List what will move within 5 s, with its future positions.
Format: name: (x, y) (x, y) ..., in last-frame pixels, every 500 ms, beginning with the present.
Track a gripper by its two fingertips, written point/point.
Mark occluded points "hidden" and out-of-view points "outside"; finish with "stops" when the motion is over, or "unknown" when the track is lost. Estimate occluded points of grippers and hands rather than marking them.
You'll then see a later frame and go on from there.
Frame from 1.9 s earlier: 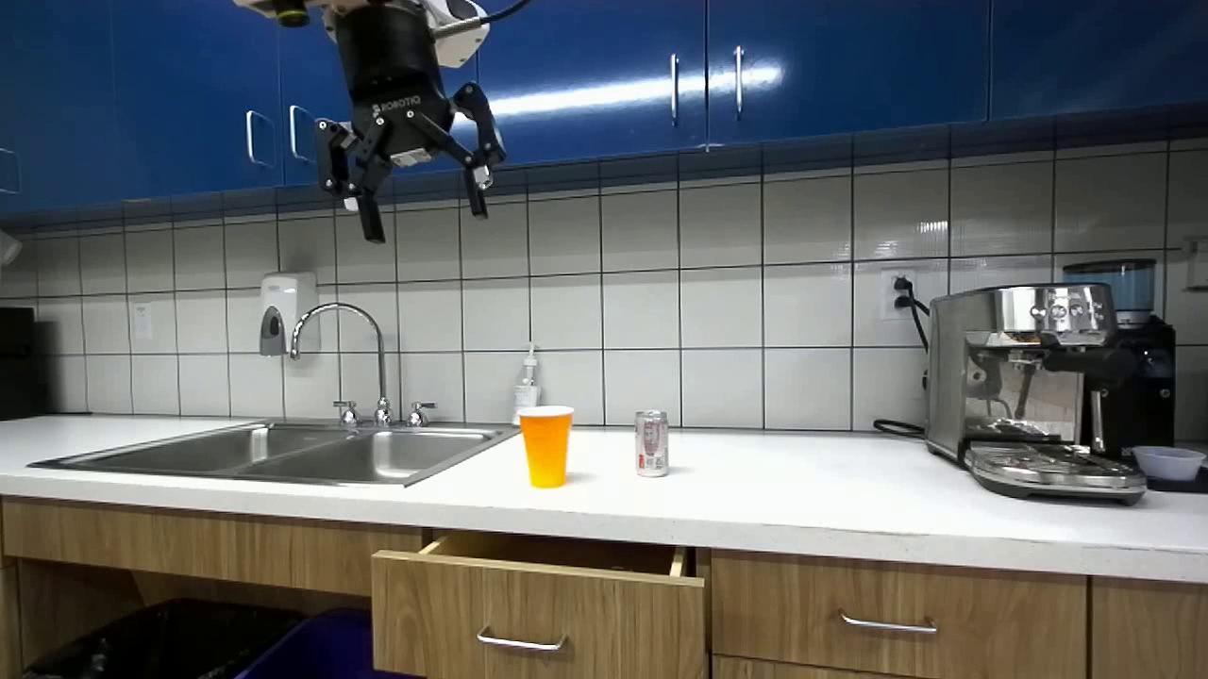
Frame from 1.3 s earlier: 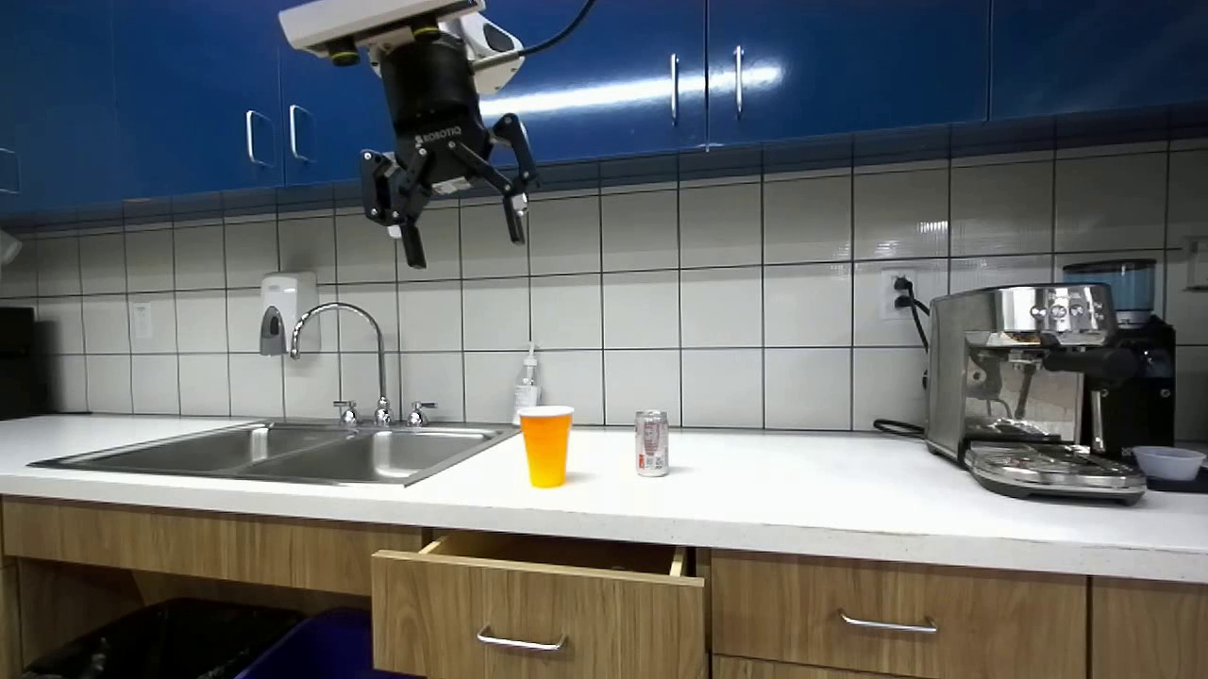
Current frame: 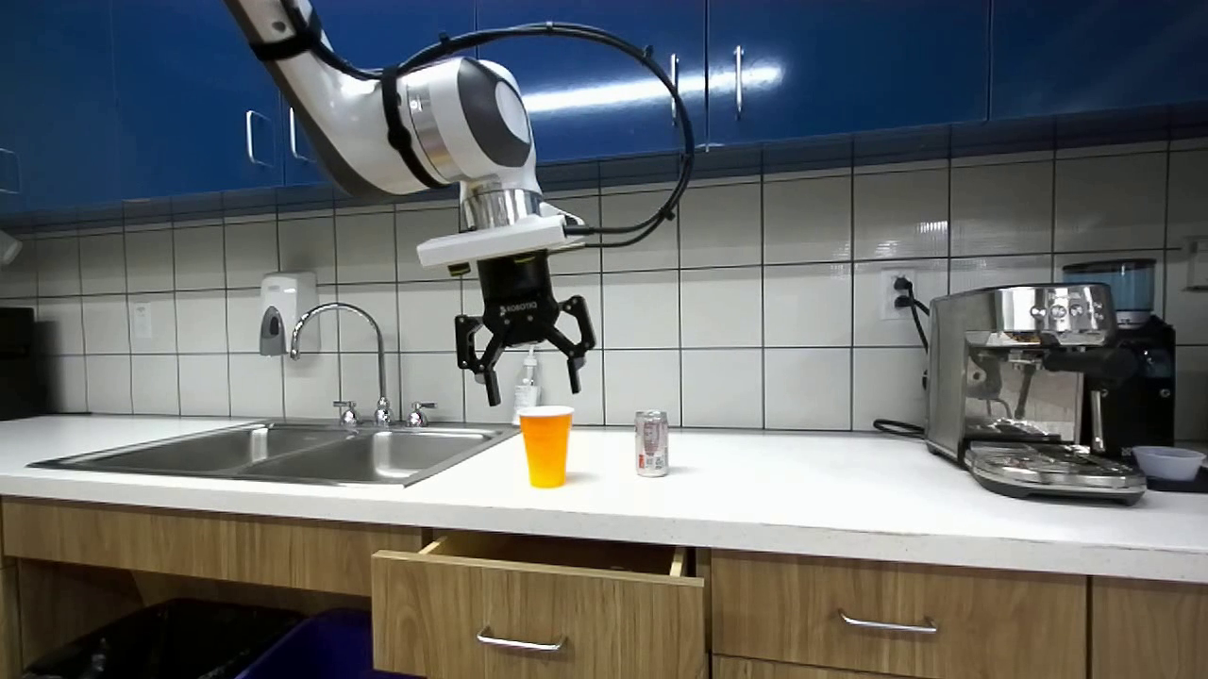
gripper: (575, 393)/(500, 405) (580, 429)/(509, 436) (585, 434)/(516, 441) (585, 437)/(515, 444) (582, 471)/(516, 474) (563, 493)/(499, 495) (549, 508)/(486, 509) (548, 525)/(485, 523) (548, 525)/(485, 523) (548, 526)/(485, 524) (552, 545)/(488, 543)

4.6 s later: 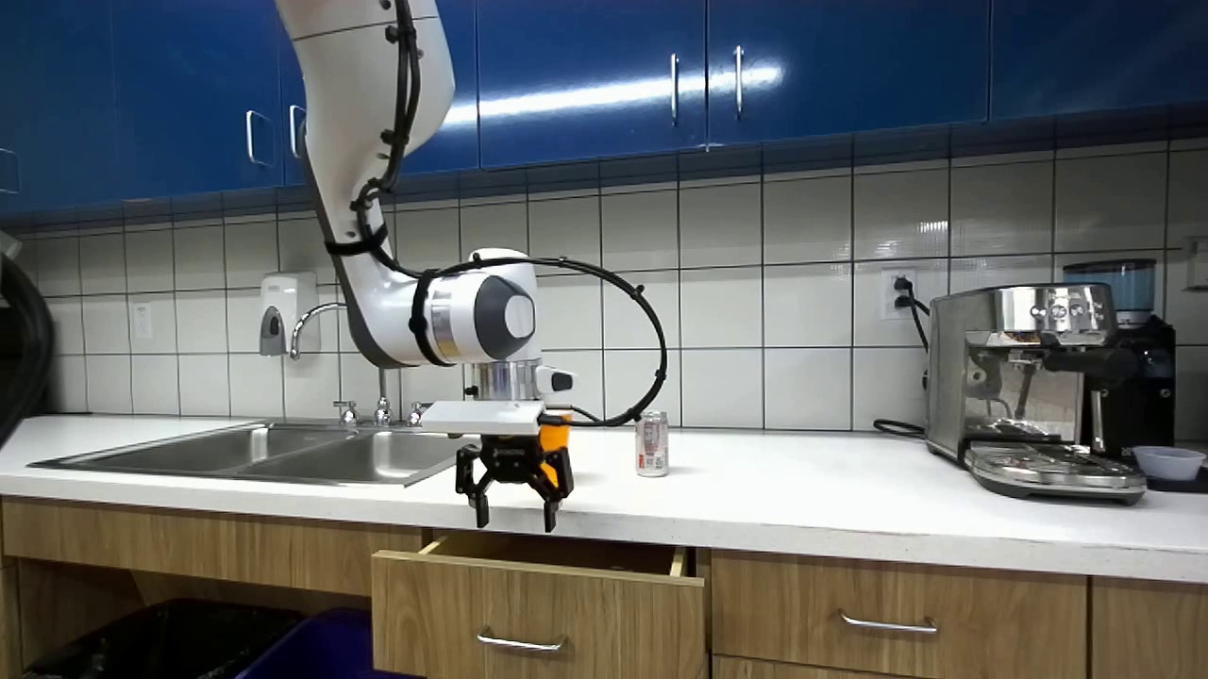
gripper: (548, 529)/(485, 527) (553, 547)/(489, 545) (561, 553)/(496, 552) (564, 561)/(498, 560) (565, 559)/(500, 559) (572, 561)/(508, 560) (569, 571)/(504, 570) (565, 573)/(500, 571) (559, 579)/(494, 575) (548, 590)/(480, 584) (534, 604)/(463, 598)

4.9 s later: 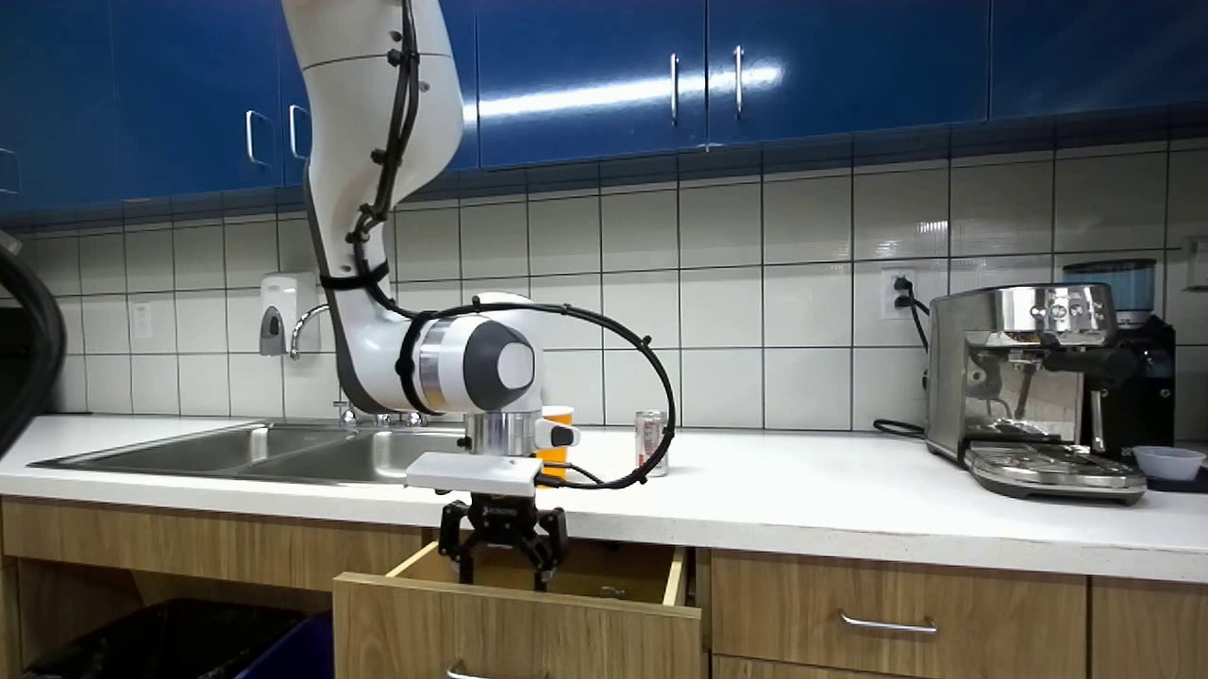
gripper: (537, 600)/(467, 594) (522, 618)/(448, 611) (497, 633)/(420, 624) (492, 633)/(416, 622) (520, 589)/(446, 582) (535, 520)/(462, 518) (563, 484)/(493, 483) (560, 487)/(491, 485) (564, 480)/(496, 479) (599, 435)/(533, 435) (632, 393)/(569, 395)

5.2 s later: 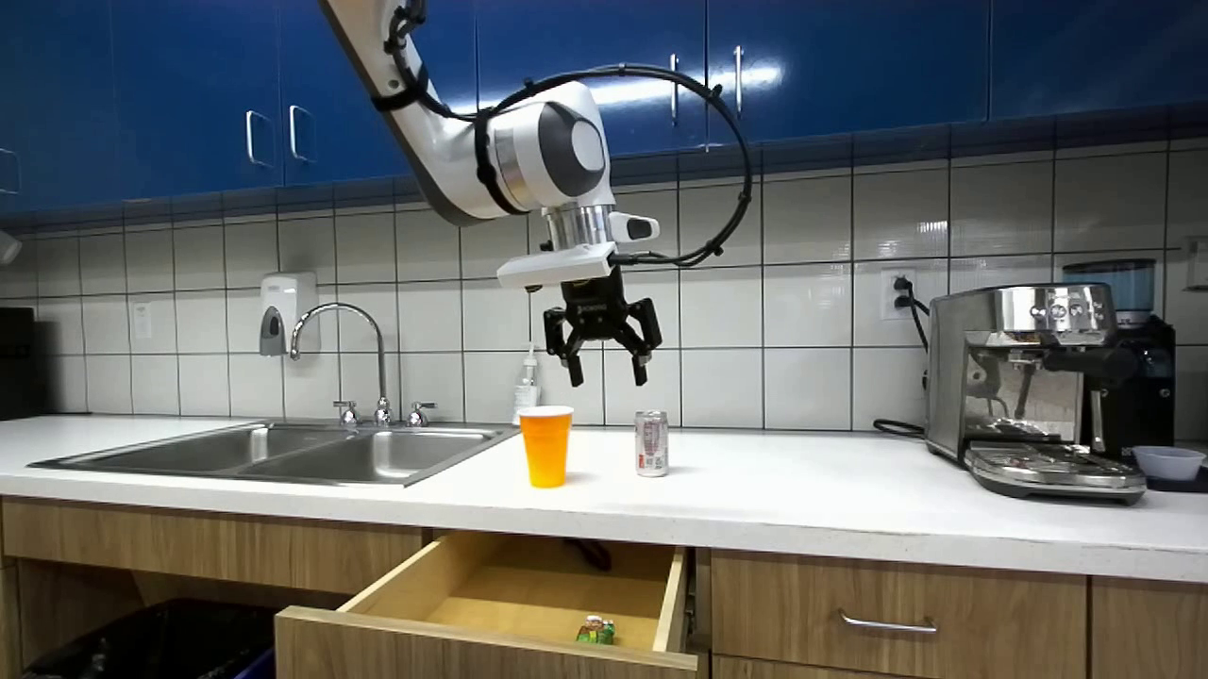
gripper: (641, 385)/(580, 387) (669, 380)/(611, 384) (689, 379)/(633, 383) (700, 374)/(645, 376) (699, 386)/(646, 387) (702, 395)/(649, 396) (698, 397)/(645, 397) (686, 400)/(635, 400) (682, 406)/(632, 406) (680, 416)/(630, 416) (678, 424)/(632, 423)

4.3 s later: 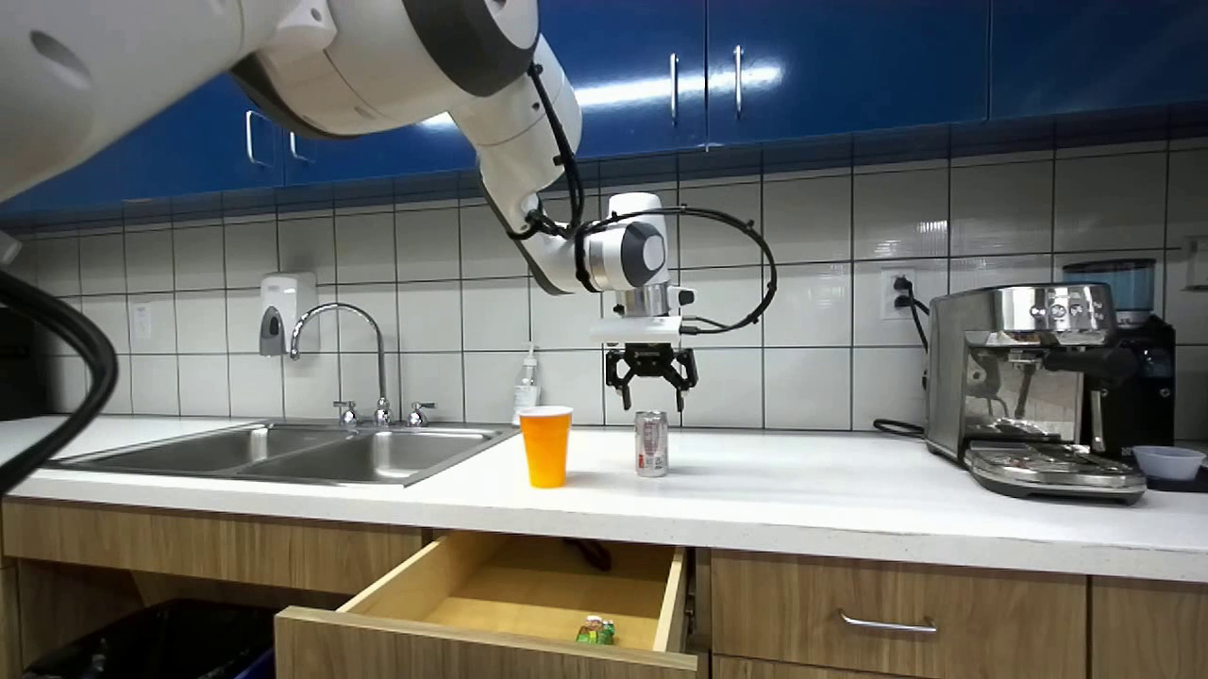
silver soda can: (651, 443) (651, 443) (651, 443) (651, 443) (645, 440) (638, 432) (633, 431) (625, 437) (606, 441) (581, 447) (552, 460)
gripper: (680, 411)/(630, 411) (680, 420)/(630, 420) (671, 428)/(638, 428) (670, 428)/(637, 428) (663, 422)/(630, 423) (655, 414)/(622, 415) (653, 413)/(619, 415) (643, 418)/(607, 420) (628, 419)/(591, 423) (598, 423)/(559, 427) (566, 437)/(527, 440)

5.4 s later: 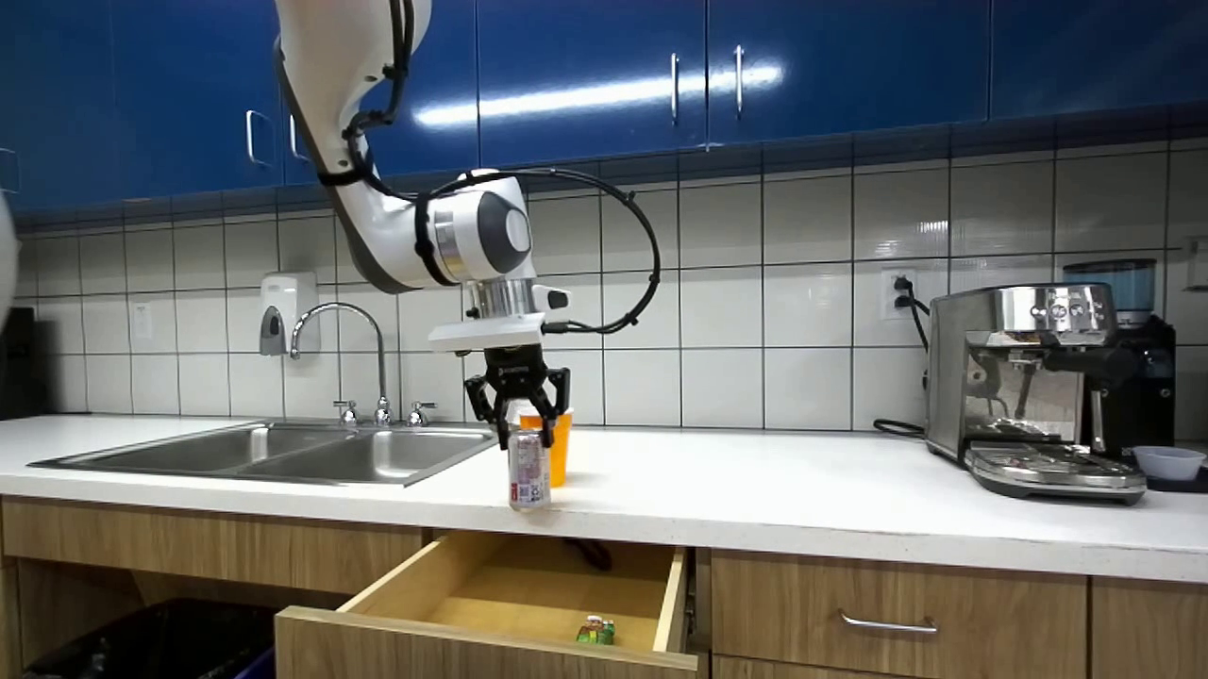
silver soda can: (528, 470) (507, 492) (488, 516) (480, 545) (483, 557) (499, 574) (506, 585) stops
gripper: (548, 446)/(508, 449) (523, 461)/(481, 464) (512, 485)/(467, 488) (503, 516)/(456, 521) (506, 526)/(459, 530) (520, 547)/(474, 551) (527, 560)/(482, 564) stops

